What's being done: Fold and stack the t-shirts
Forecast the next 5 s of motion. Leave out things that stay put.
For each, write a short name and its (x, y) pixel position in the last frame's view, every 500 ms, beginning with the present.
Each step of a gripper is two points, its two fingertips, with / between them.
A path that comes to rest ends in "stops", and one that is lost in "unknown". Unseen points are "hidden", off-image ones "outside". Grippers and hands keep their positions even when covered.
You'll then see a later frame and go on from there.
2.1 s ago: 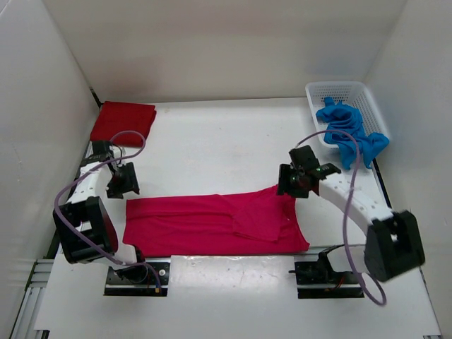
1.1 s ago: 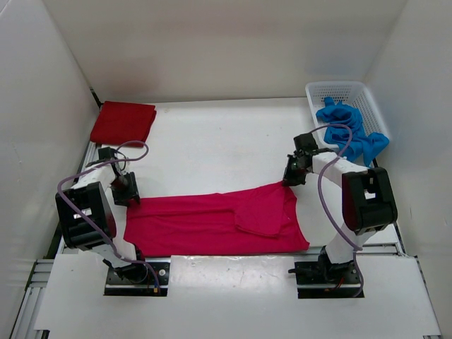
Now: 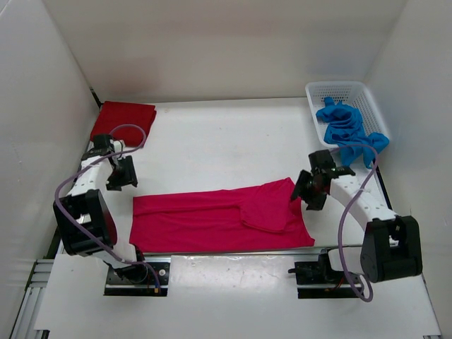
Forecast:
magenta t-shirt: (223, 221) (223, 221) (218, 217) (217, 178) (220, 172) stops
robot's left gripper: (122, 189)/(136, 185) (132, 193)/(146, 191) (126, 195)/(143, 192) (118, 196)/(135, 191) (129, 193)/(147, 190) (132, 194)/(150, 191) (133, 197)/(150, 194) (133, 200)/(150, 197) (134, 198)/(152, 196) (128, 193)/(146, 190) (118, 205)/(140, 201)
robot's right gripper: (292, 201)/(306, 208) (290, 229)/(305, 238) (292, 223)/(292, 223) (268, 130)/(269, 130) (269, 114)/(285, 124) (274, 127)/(274, 127) (270, 124)/(270, 124) (273, 120)/(273, 120) (268, 111)/(278, 118) (229, 202)/(246, 207) (200, 231)/(218, 239)

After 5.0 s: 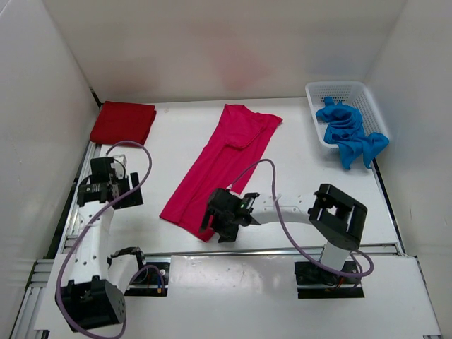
magenta t-shirt: (220, 171) (220, 170) (230, 176) (238, 179) stops
robot's left gripper: (118, 205)/(140, 201) (113, 203)/(136, 198) (132, 202)/(153, 202) (174, 225)/(188, 238) (197, 225)/(208, 239) (196, 208)/(210, 219) (199, 230)/(210, 240) (205, 235)/(212, 242) (192, 239)/(201, 246) (194, 241)/(205, 248) (206, 244)/(211, 247)
robot's right gripper: (200, 231)/(218, 239) (203, 230)/(203, 231) (235, 243)/(235, 243) (251, 240)/(255, 242) (250, 242)/(256, 244) (252, 243)/(257, 244) stops

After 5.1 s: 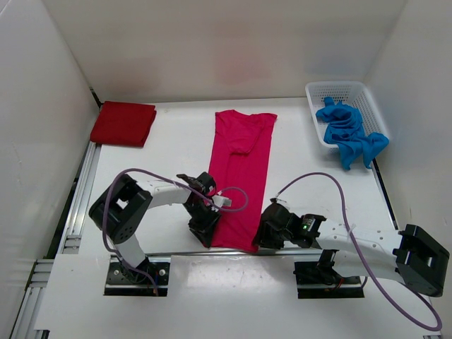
magenta t-shirt: (239, 179) (239, 179) (240, 162) (240, 158) (241, 155) (239, 154) (239, 154) (240, 152) (243, 146) stops
robot's left gripper: (207, 245)/(210, 246) (208, 244)/(208, 244) (216, 195)/(216, 195) (216, 162)/(216, 162) (217, 163)/(217, 163) (199, 143)/(214, 144) (185, 153)/(198, 154) (182, 160)/(195, 161) (194, 175)/(208, 179) (198, 172)/(213, 175) (212, 173)/(215, 174)
robot's right gripper: (252, 242)/(260, 244) (255, 246)/(255, 246) (253, 201)/(253, 201) (259, 169)/(259, 169) (263, 166)/(263, 166) (266, 153)/(270, 154) (237, 176)/(237, 176) (241, 162)/(241, 162) (247, 132)/(247, 132) (262, 148)/(272, 152) (257, 183)/(267, 188)

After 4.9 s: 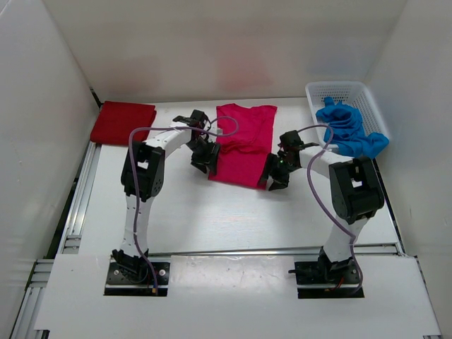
magenta t-shirt: (243, 146) (237, 157) (243, 190) (247, 198) (247, 198) (247, 198) (247, 194) stops
robot's left gripper: (207, 173)/(216, 174) (215, 181)/(215, 181) (199, 223)/(204, 225) (201, 193)/(210, 200) (221, 208)/(226, 212) (223, 198)/(227, 201) (212, 185)/(220, 191) (209, 211)/(219, 221) (215, 232)/(224, 241) (223, 242)/(227, 245) (225, 244)/(225, 244)
robot's right gripper: (258, 184)/(269, 189) (261, 189)/(261, 189) (272, 239)/(273, 240) (279, 234)/(283, 235) (268, 217)/(268, 217) (263, 205)/(263, 205) (266, 192)/(266, 192) (271, 207)/(284, 212) (275, 225)/(287, 230) (274, 228)/(285, 234) (279, 235)/(286, 239)

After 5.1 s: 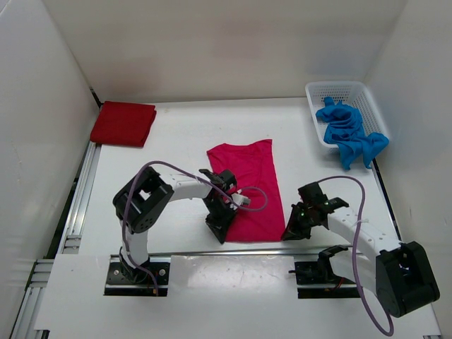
magenta t-shirt: (248, 192) (245, 187) (242, 172) (242, 165) (242, 161) (243, 159) stops
robot's left gripper: (223, 242)/(223, 242) (211, 235)/(211, 235) (205, 185)/(205, 185) (210, 153)/(210, 153) (210, 141)/(210, 141) (214, 137)/(215, 138) (210, 125)/(213, 126) (222, 134)/(231, 137) (206, 125)/(224, 131) (208, 152)/(224, 156) (217, 159)/(230, 161)
robot's right gripper: (282, 238)/(282, 238) (280, 224)/(280, 224) (273, 182)/(273, 182) (270, 148)/(270, 148) (265, 138)/(265, 138) (266, 136)/(271, 139) (269, 134)/(269, 134) (261, 142)/(261, 142) (265, 126)/(272, 130) (264, 152)/(274, 158) (265, 159)/(274, 164)

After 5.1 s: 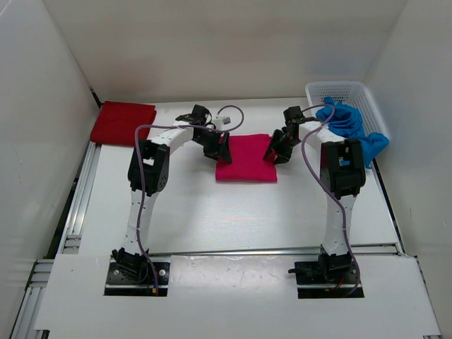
magenta t-shirt: (246, 158) (237, 155) (192, 133) (171, 111) (142, 113) (130, 114) (126, 115) (123, 117) (120, 118) stops
robot's left gripper: (223, 163)/(232, 163) (221, 164)/(221, 164) (172, 137)/(172, 137) (156, 106)/(156, 106) (122, 112)/(122, 112) (109, 112)/(109, 112) (95, 112)/(105, 109) (82, 119)/(92, 115) (122, 97)/(136, 93) (180, 125)/(201, 131) (148, 113)/(175, 119)
robot's right gripper: (264, 159)/(273, 164) (263, 161)/(272, 166) (269, 157)/(279, 162) (272, 159)/(282, 163) (274, 160)/(284, 164) (274, 160)/(284, 165) (274, 160)/(284, 164) (270, 160)/(280, 164) (269, 161)/(280, 164) (281, 145)/(298, 149) (330, 111)/(353, 121)

